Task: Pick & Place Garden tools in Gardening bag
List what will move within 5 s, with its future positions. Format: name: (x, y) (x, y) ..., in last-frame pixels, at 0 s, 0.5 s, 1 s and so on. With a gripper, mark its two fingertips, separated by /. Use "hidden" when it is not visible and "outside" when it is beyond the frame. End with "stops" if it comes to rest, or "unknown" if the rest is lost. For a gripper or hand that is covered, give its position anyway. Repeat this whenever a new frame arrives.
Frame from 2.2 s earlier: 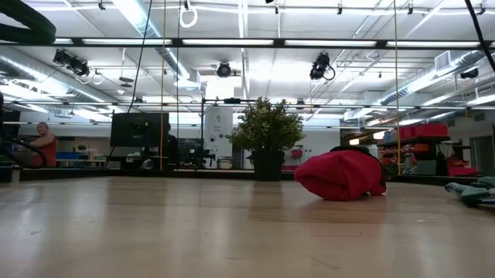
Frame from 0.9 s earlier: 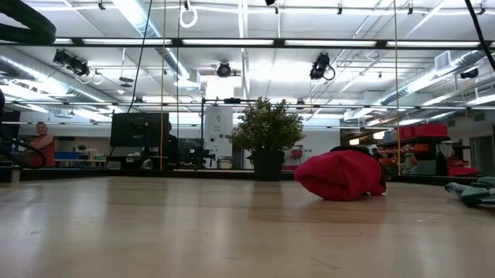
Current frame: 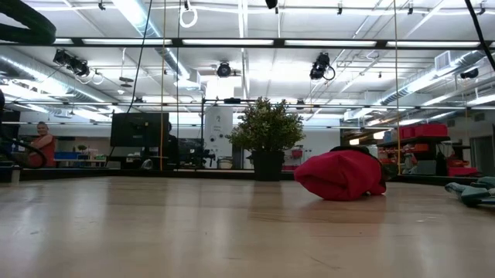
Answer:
robot's right gripper: outside outside outside outside outside outside outside (231, 4)/(233, 12) (262, 32)/(260, 43) (333, 70)/(321, 78) (377, 100)/(350, 109)

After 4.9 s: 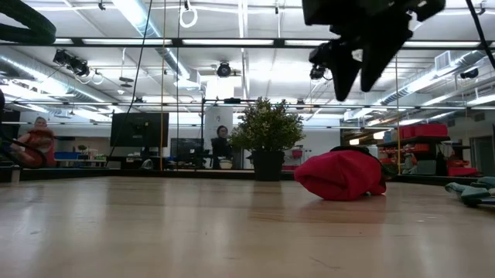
robot's right gripper: (364, 91)/(342, 100) (454, 120)/(406, 133) outside/(480, 152) outside/(491, 177) outside outside/(454, 165) (486, 177)/(439, 175) (477, 177)/(431, 175) stops

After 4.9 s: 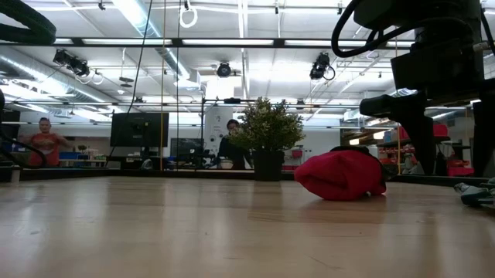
robot's right gripper: (477, 178)/(431, 175) (477, 178)/(431, 175) (476, 178)/(430, 175) (476, 178)/(430, 175) (465, 182)/(420, 178) (459, 156)/(420, 156) (470, 154)/(439, 158) (461, 155)/(433, 158) (473, 156)/(443, 158) outside/(462, 159) outside/(463, 159)

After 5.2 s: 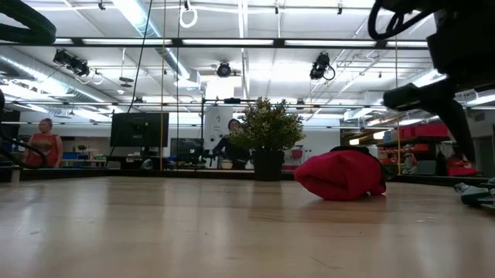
grey-green gardening gloves: (483, 193) (483, 193) (482, 194) (479, 195) (460, 178) (425, 148) (360, 98) (286, 32) (265, 2) (268, 5) (271, 4)
robot's right gripper: outside/(475, 163) outside/(483, 187) outside outside outside/(489, 188) (471, 165)/(457, 165) (395, 117)/(386, 115) (306, 49)/(303, 49) outside outside (274, 18)/(271, 14)

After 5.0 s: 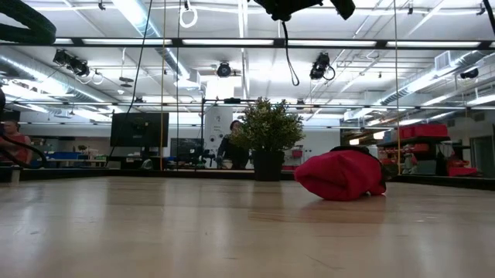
grey-green gardening gloves: (271, 4) (268, 5) (268, 5) (268, 5) (266, 5) (263, 6) (261, 6) (260, 5) (257, 5) (251, 9) (230, 23)
robot's left gripper: outside outside outside (251, 10)/outside (258, 18)/outside (262, 17)/outside (264, 10)/outside (264, 9)/outside (262, 9)/outside (258, 17)/(261, 7) (245, 24)/(248, 15)
robot's right gripper: (274, 18)/(271, 14) (275, 21)/(272, 16) (275, 21)/(272, 17) (275, 21)/(271, 17) (275, 23)/(272, 18) (276, 23)/(272, 18) (276, 23)/(272, 18) (275, 22)/(271, 18) (273, 21)/(263, 9) (274, 19)/(263, 5) (267, 3)/outside

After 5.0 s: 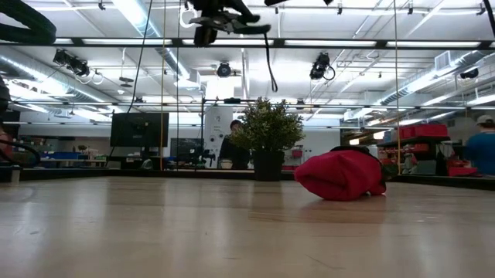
robot's left gripper: (245, 24)/(248, 15) outside outside outside outside outside outside outside outside outside outside
robot's right gripper: (267, 3)/outside outside outside outside outside outside stops

